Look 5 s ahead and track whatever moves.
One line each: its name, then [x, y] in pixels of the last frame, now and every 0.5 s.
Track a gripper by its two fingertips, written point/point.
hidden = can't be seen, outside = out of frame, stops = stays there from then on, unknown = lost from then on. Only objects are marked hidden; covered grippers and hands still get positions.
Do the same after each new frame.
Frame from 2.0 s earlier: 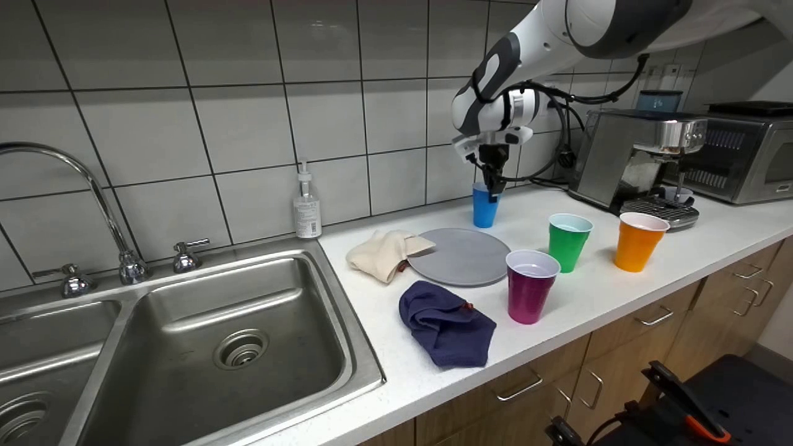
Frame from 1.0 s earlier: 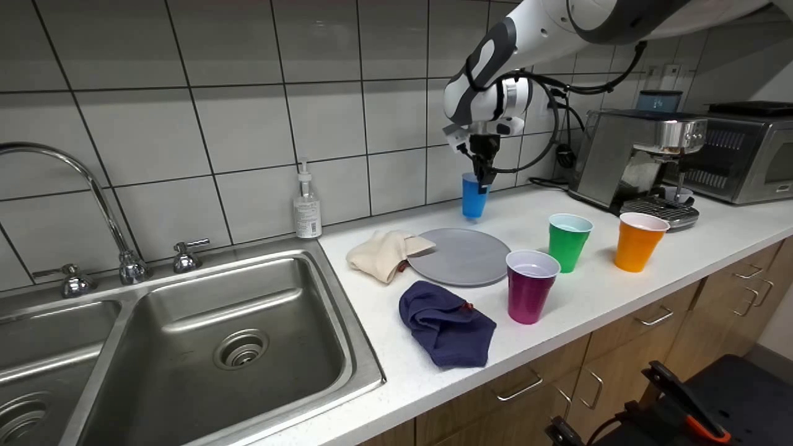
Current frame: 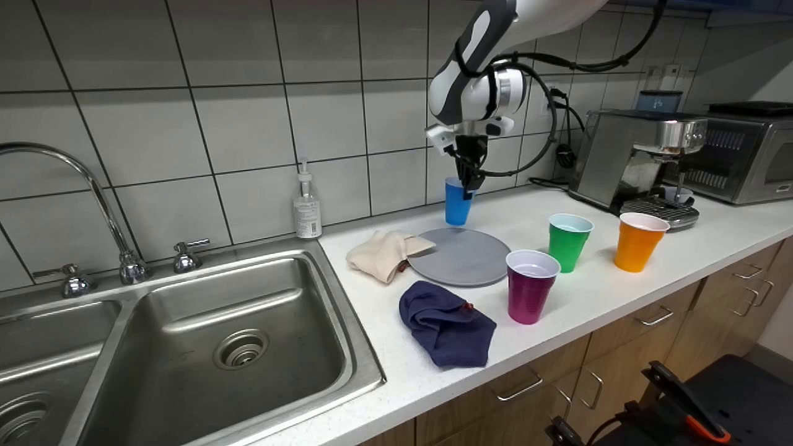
blue plastic cup: [457, 201] [455, 211] [447, 217] [442, 220] stops
gripper: [468, 199]/[467, 199] [465, 208]/[465, 208] [456, 216]/[456, 215] [452, 216]/[451, 216] [454, 219]/[452, 217] [461, 222]/[448, 211] [466, 214]/[447, 197] [475, 207]/[454, 190] [488, 207]/[462, 192] [503, 212]/[468, 201] [513, 219]/[470, 213]

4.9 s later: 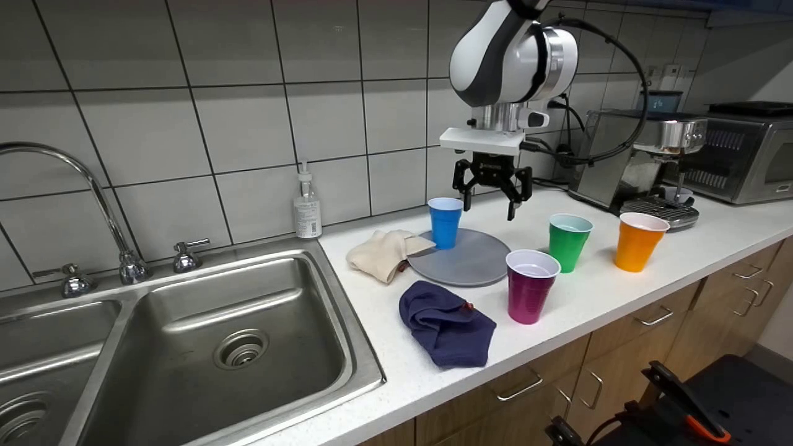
gripper: [510, 218]/[468, 211] [518, 222]/[473, 219] [518, 223]/[473, 219] [518, 227]/[472, 225] [521, 233]/[475, 234] [525, 247]/[479, 250] [521, 256]/[475, 260] [522, 262]/[476, 266] [521, 266]/[476, 269] [507, 273]/[487, 275] [499, 272]/[496, 272]

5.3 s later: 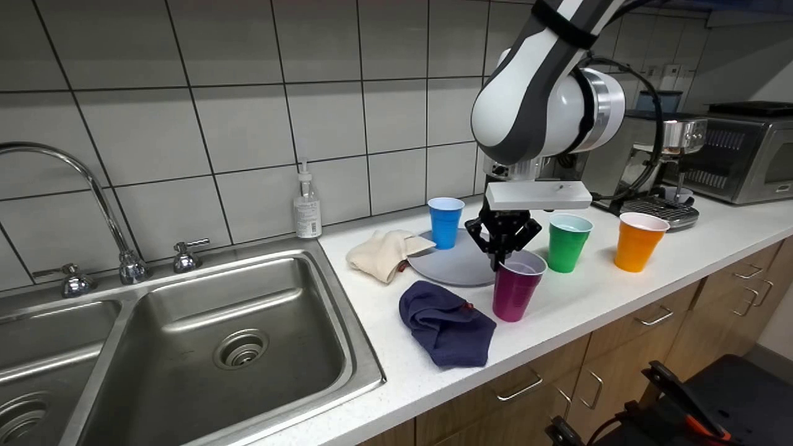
purple plastic cup: [517, 284] [503, 271] [487, 251] [473, 246] [461, 242] [451, 244] [446, 245] stops
gripper: [498, 268]/[495, 269] [488, 254]/[486, 254] [473, 234]/[470, 235] [459, 229]/[457, 229] [446, 228]/[444, 228] [436, 230]/[434, 230] [430, 234]/[428, 234] [439, 231]/[417, 234] [447, 218]/[409, 223] [457, 203]/[418, 206] [485, 195]/[445, 194]

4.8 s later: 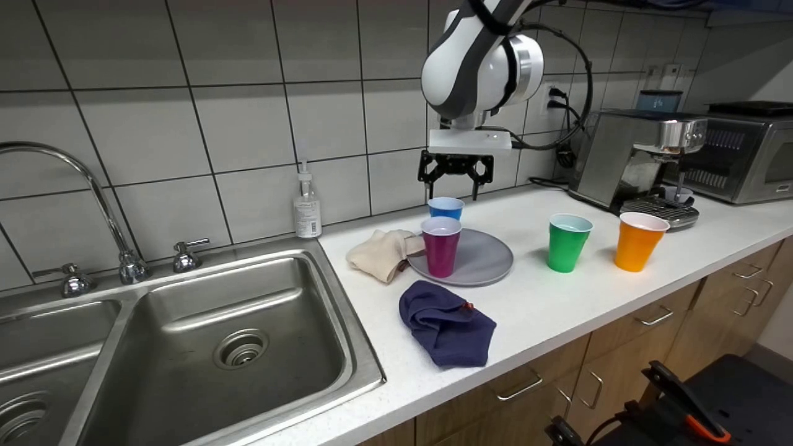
green plastic cup: [567, 242] [567, 242] [567, 242] [567, 242] [567, 242] [567, 242] [567, 242] [567, 242] [560, 240] [561, 240] [552, 235]
gripper: [472, 198]/[433, 198] [501, 192]/[462, 189] [526, 190]/[486, 186] [545, 194]/[505, 189] [557, 205]/[517, 197] [562, 212]/[524, 203] [561, 218]/[525, 210] [557, 224]/[526, 217] [546, 224]/[534, 221] [546, 222]/[544, 222] [546, 222]/[544, 222]

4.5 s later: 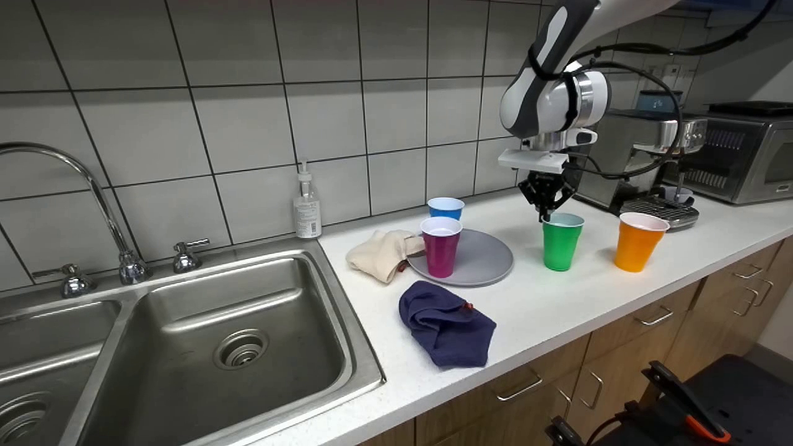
green plastic cup: [561, 240] [551, 235] [541, 229] [531, 224] [522, 220] [513, 215] [506, 219] [499, 225] [493, 228] stops
gripper: [546, 222]/[544, 222] [546, 222]/[544, 221] [534, 212]/[532, 212] [516, 201]/[514, 200] [507, 197]/[505, 196] [505, 194]/[504, 194] [500, 201]/[498, 201] [493, 207]/[491, 207] [487, 208]/[486, 208] [488, 211]/[483, 209] [494, 207]/[476, 201]

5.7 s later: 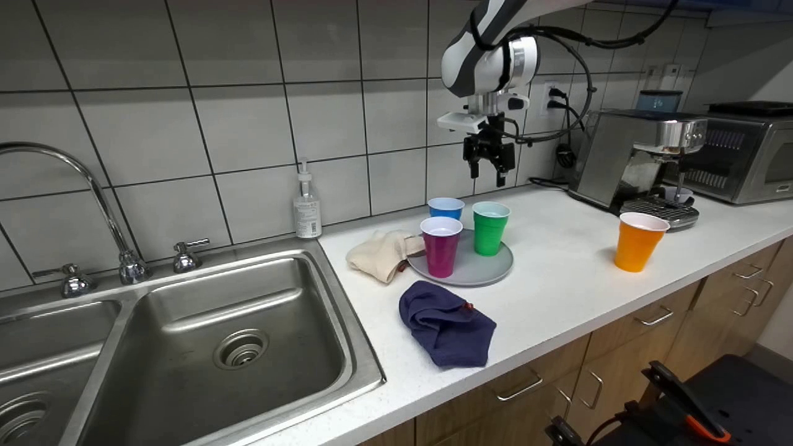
gripper: [501, 186]/[475, 179] [516, 184]/[484, 178] [539, 180]/[501, 177] [540, 181]/[502, 178] [540, 181]/[502, 178] [542, 182]/[504, 180] [552, 180]/[513, 179] [570, 179]/[531, 179] [586, 178]/[548, 180] [599, 179]/[561, 181] [611, 180]/[574, 183]

